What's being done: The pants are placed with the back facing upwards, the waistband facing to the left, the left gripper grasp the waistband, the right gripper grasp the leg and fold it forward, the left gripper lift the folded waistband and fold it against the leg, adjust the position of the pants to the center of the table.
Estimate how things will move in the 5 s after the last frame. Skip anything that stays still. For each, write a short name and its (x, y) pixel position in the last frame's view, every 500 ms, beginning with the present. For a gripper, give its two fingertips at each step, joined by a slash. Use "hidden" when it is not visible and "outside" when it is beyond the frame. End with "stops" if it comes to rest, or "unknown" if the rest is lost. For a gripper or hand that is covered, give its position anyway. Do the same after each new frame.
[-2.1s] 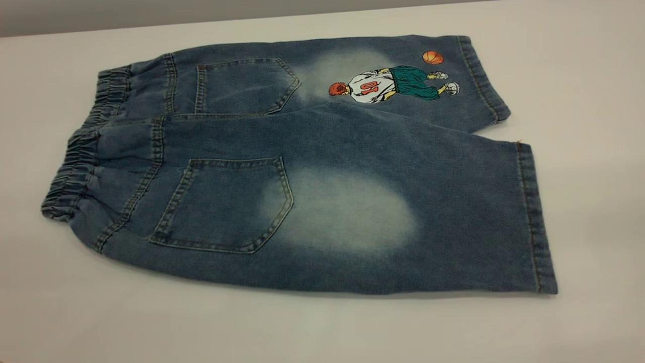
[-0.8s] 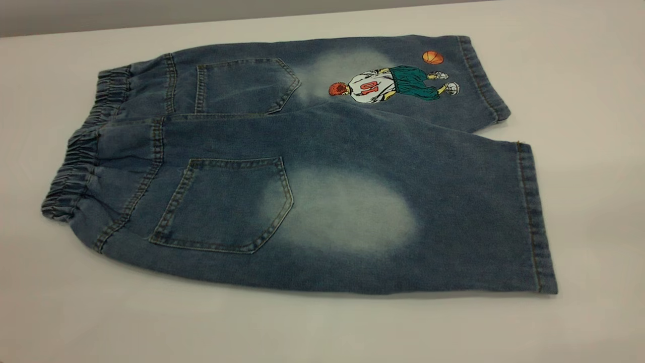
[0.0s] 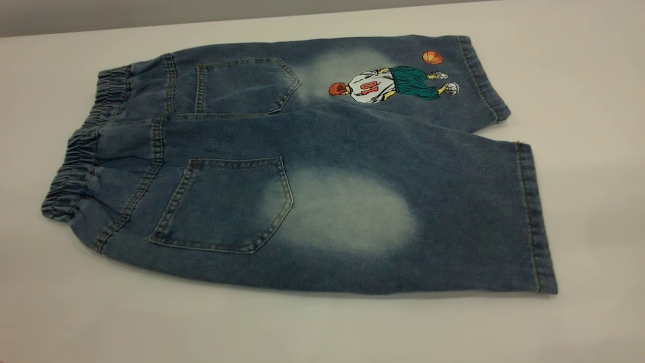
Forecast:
left gripper: outside outside outside (71, 188)/(12, 188) (78, 197)/(23, 200) (85, 205)/(33, 212) (87, 200)/(44, 208) (84, 181)/(57, 186) (81, 161)/(70, 164) (103, 161)/(93, 163) (124, 164)/(114, 165)
right gripper: outside outside outside outside outside outside outside outside (575, 222)/(639, 245) (537, 253)/(593, 277) (498, 279)/(546, 302)

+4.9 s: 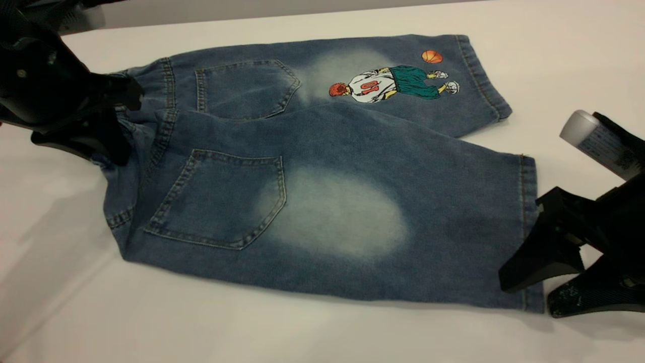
blue denim pants: (312, 171) (312, 171) (309, 173) (302, 187) (293, 210) (303, 199) (296, 173) (277, 136) (257, 99) (253, 93) (252, 102)
left gripper: (124, 163)/(114, 164) (123, 165)/(113, 166) (111, 184)/(101, 184) (89, 221)/(78, 220) (56, 257)/(47, 257) (54, 198)/(48, 202) (47, 149)/(41, 156) (34, 110)/(29, 117) (22, 71)/(16, 79) (46, 68)/(39, 76) (65, 75)/(57, 83)
right gripper: (502, 282)/(550, 307) (476, 260)/(522, 278) (493, 267)/(521, 279) (514, 269)/(529, 278) (545, 234)/(559, 243) (577, 140)/(587, 150) (556, 79)/(564, 88) (492, 44)/(500, 51) (428, 8)/(435, 14) (421, 28)/(431, 40) (429, 33)/(437, 45)

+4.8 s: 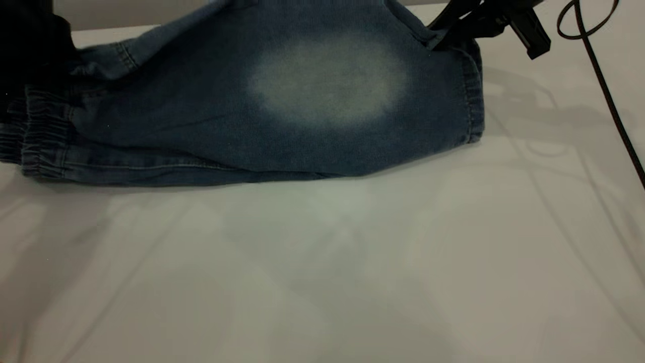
blue denim pants: (254, 99) (250, 107) (246, 116) (242, 126) (242, 126) (242, 126) (242, 126) (244, 126) (250, 125) (255, 124) (257, 123)
left gripper: (71, 71)/(63, 79) (57, 81)/(49, 89) (49, 88)/(35, 101) (59, 84)/(21, 112) (43, 82)/(10, 108) (0, 71)/(11, 105) outside (15, 129)/(9, 150) (42, 132)/(30, 147) (69, 135)/(50, 145) (80, 126)/(60, 132)
right gripper: (427, 32)/(435, 44) (432, 34)/(439, 45) (432, 31)/(445, 46) (415, 18)/(451, 51) (394, 16)/(437, 61) (373, 25)/(416, 69) (352, 35)/(397, 78) (353, 35)/(398, 78) (353, 36)/(398, 78) (353, 36)/(397, 78) (338, 47)/(384, 84)

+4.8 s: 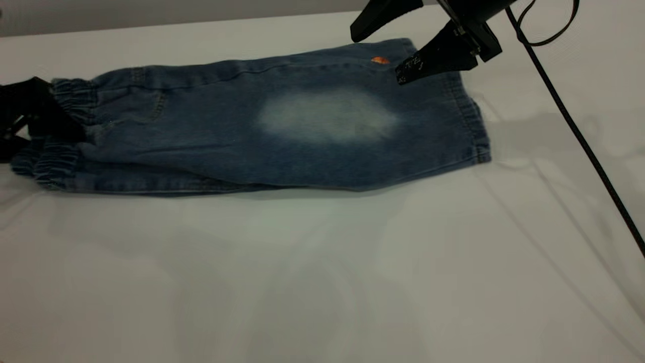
blue denim pants: (258, 123) (254, 122) (251, 122) (247, 121) (226, 141) (220, 141) (229, 139) (255, 138) (281, 137) (298, 135) (306, 132)
left gripper: (85, 137)/(63, 143) (72, 109)/(55, 115) (59, 80)/(48, 86) (46, 52)/(41, 58) (103, 28)/(97, 35) (115, 16)/(109, 23) outside outside (304, 2)/(298, 6) (316, 2)/(303, 7) (338, 1)/(313, 10)
right gripper: (353, 36)/(397, 78) (317, 63)/(364, 93) (281, 89)/(331, 108) (245, 116)/(299, 123) (199, 156)/(255, 158) (245, 118)/(299, 112) (270, 155)/(322, 149) outside outside outside outside

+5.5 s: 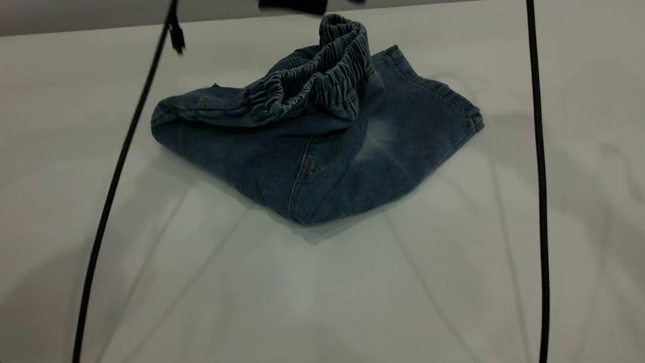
blue denim pants: (314, 129) (314, 129) (314, 129) (314, 129) (316, 128) (317, 127) (317, 127) (317, 127) (319, 131) (321, 140) (323, 146)
right gripper: outside outside (310, 76)/(365, 75) (266, 109)/(320, 111) (250, 63)/(303, 68) (243, 80)/(269, 70) (246, 132)/(254, 115) (275, 118)/(300, 113) (297, 136)/(328, 126) (307, 146)/(354, 132) (302, 131)/(355, 132)

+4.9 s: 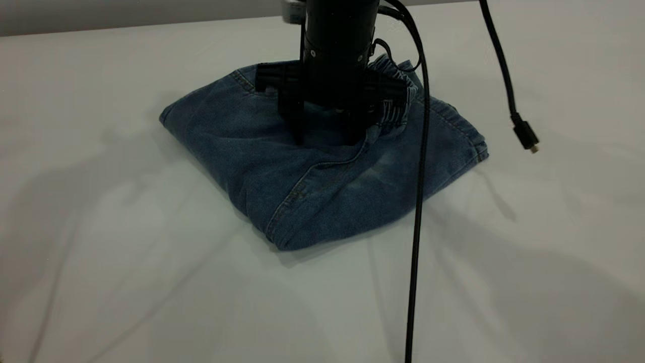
blue denim pants: (321, 145) (329, 147) (329, 147) (331, 148) (333, 148) (323, 161) stops
right gripper: (299, 142)/(353, 142) (309, 98)/(360, 102) (299, 101)/(340, 85) (309, 150)/(327, 127) (303, 156)/(338, 133) (264, 147)/(315, 139) (272, 131)/(314, 136) (282, 14)/(330, 20) outside outside outside

